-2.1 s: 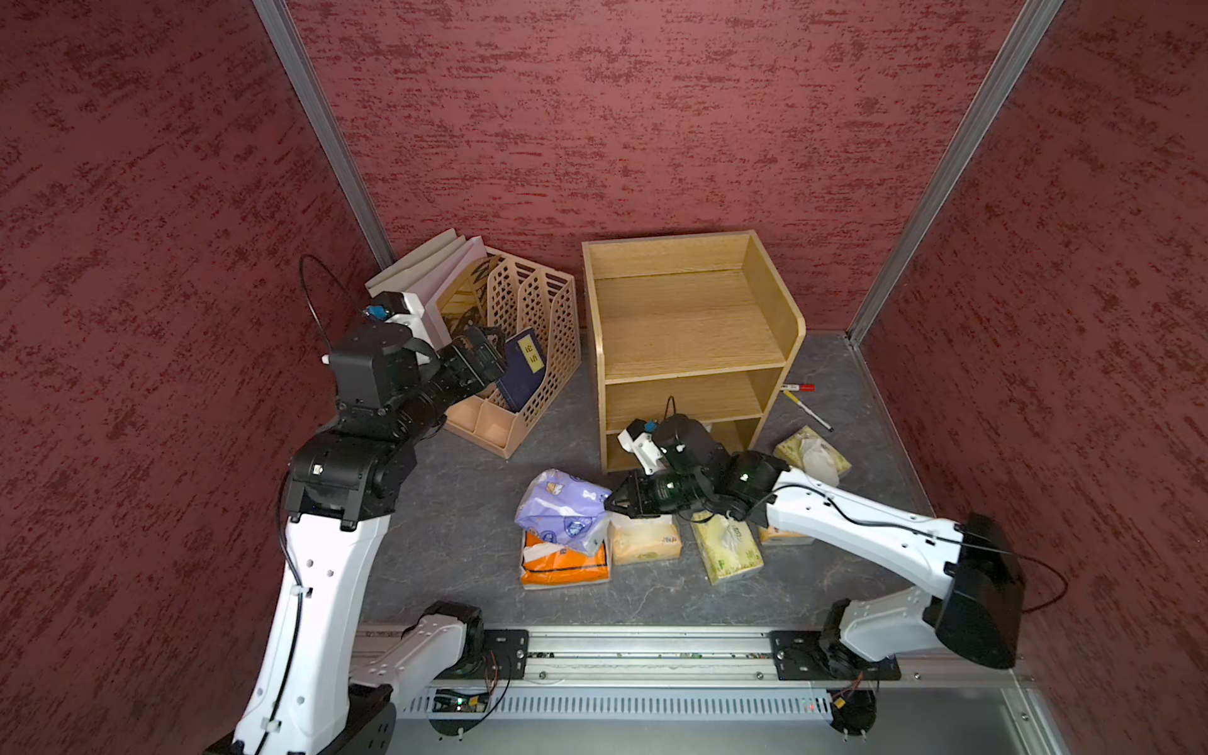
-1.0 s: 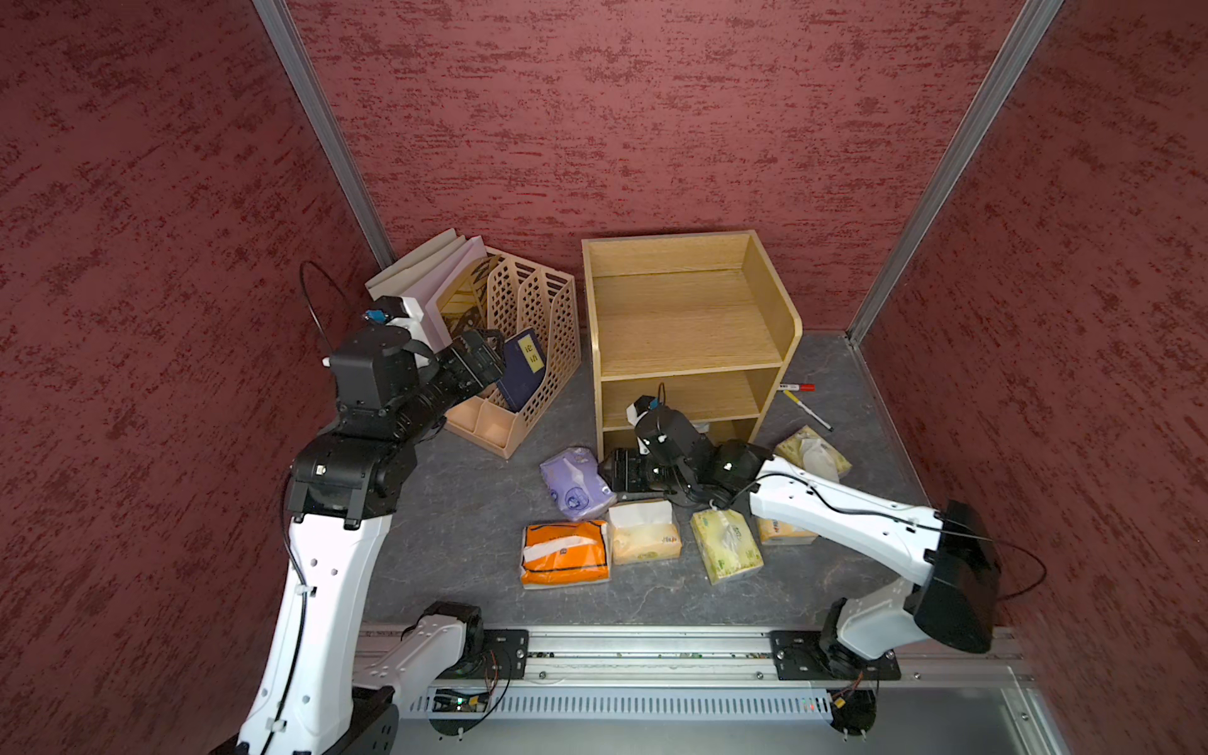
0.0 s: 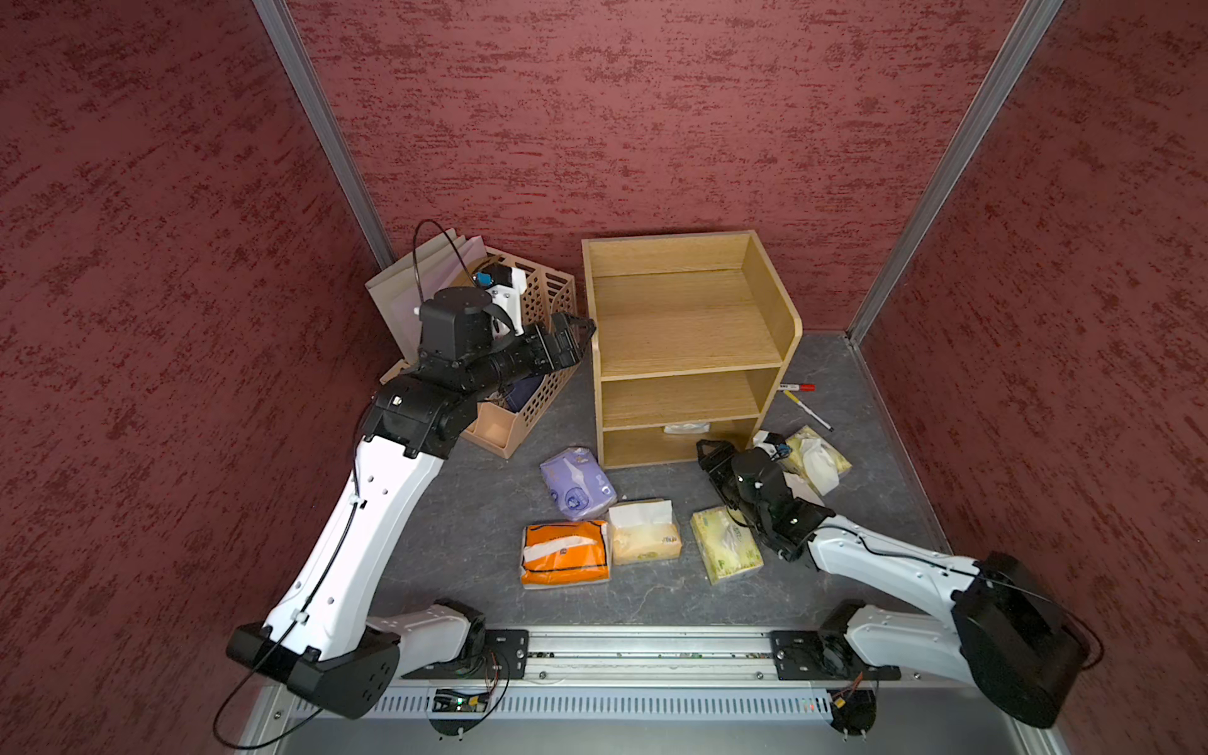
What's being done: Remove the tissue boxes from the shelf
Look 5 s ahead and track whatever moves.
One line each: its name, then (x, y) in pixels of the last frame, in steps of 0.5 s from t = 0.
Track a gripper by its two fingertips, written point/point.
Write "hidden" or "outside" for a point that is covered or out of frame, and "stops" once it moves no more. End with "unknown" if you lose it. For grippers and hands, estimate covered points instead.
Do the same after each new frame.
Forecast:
blue tissue pack: (687, 417) (687, 417) (687, 417) (687, 417) (687, 417) (687, 417) (688, 419) (693, 436) (704, 458) (713, 481) (710, 481)
robot's left gripper: (549, 339)/(593, 325) (555, 336)/(599, 323) (557, 334)/(601, 321) (561, 336)/(606, 324) (561, 338)/(606, 327) (561, 339)/(607, 330) (551, 345)/(597, 336) (544, 342)/(590, 331) (541, 341)/(586, 330) (534, 343)/(579, 331) (515, 343)/(562, 329)
robot's right gripper: (700, 443)/(712, 465) (688, 436)/(699, 456) (686, 424)/(695, 444) (685, 418)/(690, 437) (688, 413)/(692, 433) (686, 412)/(688, 426) (689, 426)/(689, 426) (705, 453)/(705, 453) (725, 488)/(725, 488) (737, 509)/(739, 511) (730, 504)/(736, 507)

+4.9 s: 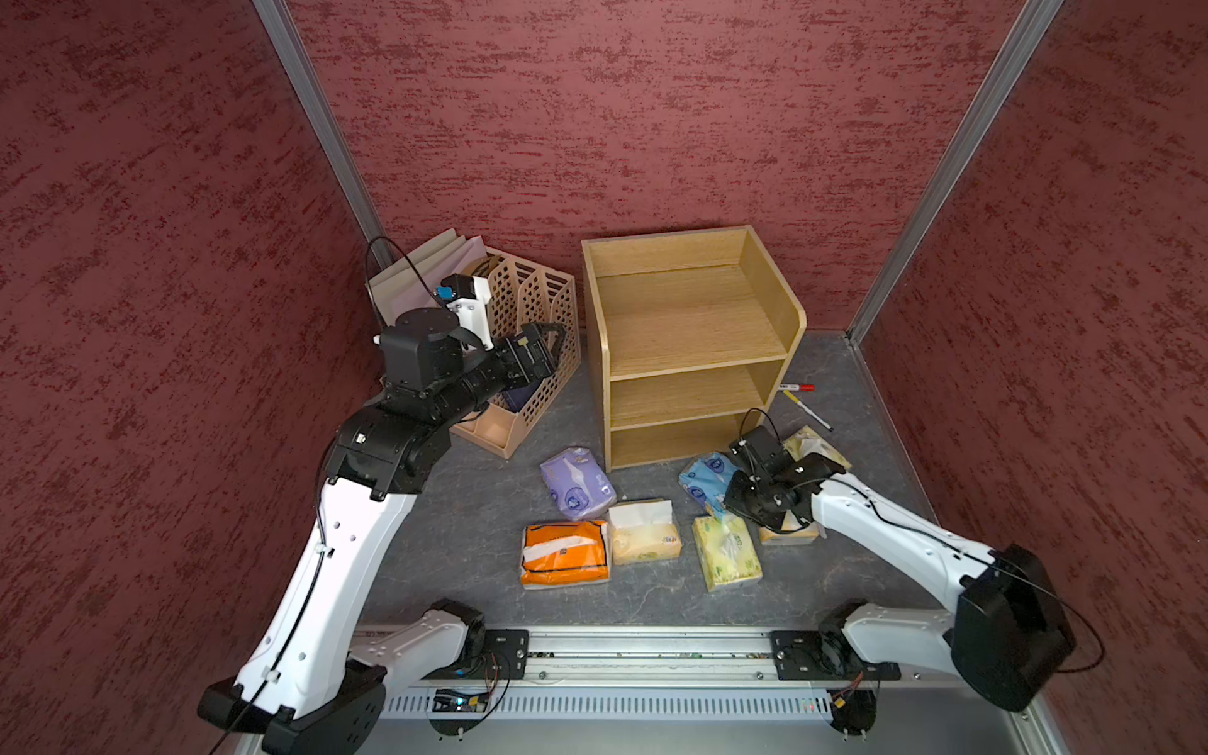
robot's left gripper: (516, 343)/(563, 329) (512, 348)/(559, 334) (500, 355)/(548, 340) (495, 360)/(544, 343) (436, 377)/(488, 351) (441, 385)/(491, 359) (455, 390)/(502, 364) (454, 395)/(502, 371) (418, 410)/(469, 380) (438, 408)/(486, 380) (436, 414)/(487, 387)
robot's right gripper: (733, 507)/(738, 510) (722, 501)/(742, 508) (707, 499)/(724, 506) (699, 481)/(735, 500) (741, 460)/(789, 481) (737, 509)/(769, 522) (714, 538)/(750, 549) (716, 558)/(759, 572) (750, 494)/(797, 517) (706, 479)/(737, 485) (685, 487)/(712, 493)

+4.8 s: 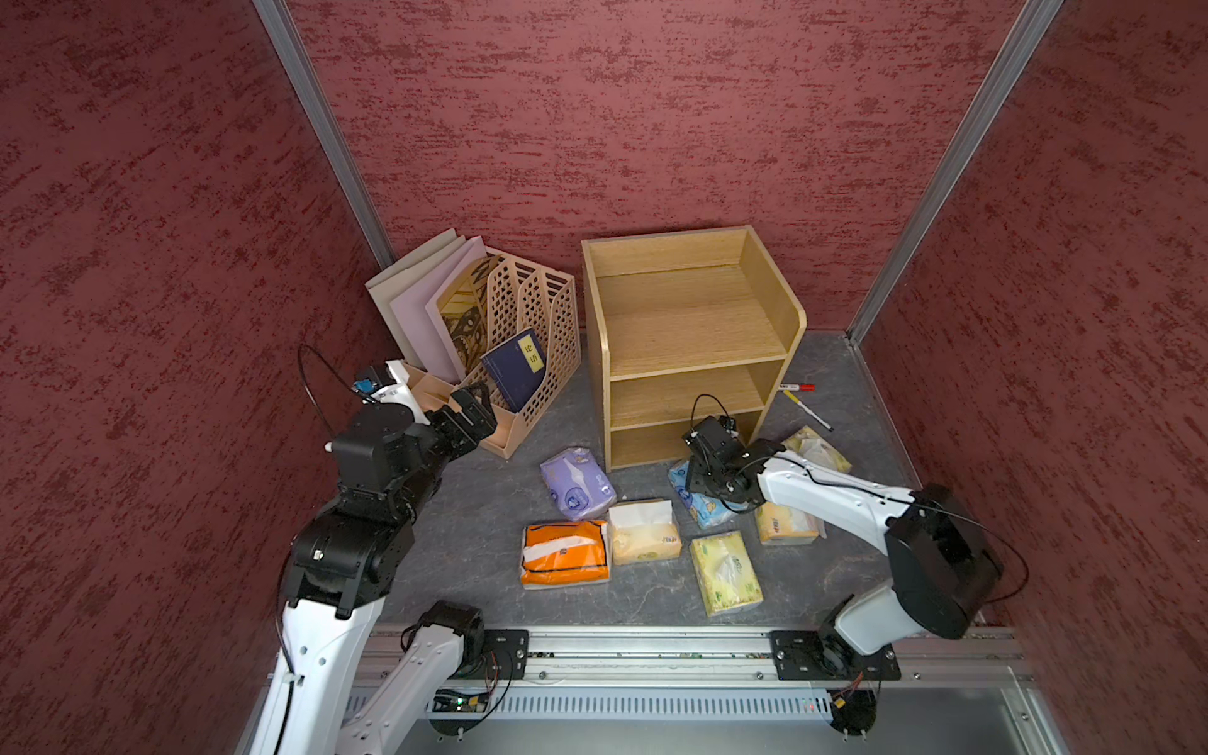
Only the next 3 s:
robot's left gripper: (436, 412)/(486, 385) (435, 414)/(486, 388) (433, 448)/(487, 432) (455, 439)/(504, 433) (461, 428)/(507, 421) stops
robot's right gripper: (693, 478)/(721, 484) (685, 494)/(725, 504) (741, 437)/(793, 449) (793, 441)/(848, 452) (787, 424)/(836, 433) (781, 422)/(827, 429) (778, 421)/(824, 428)

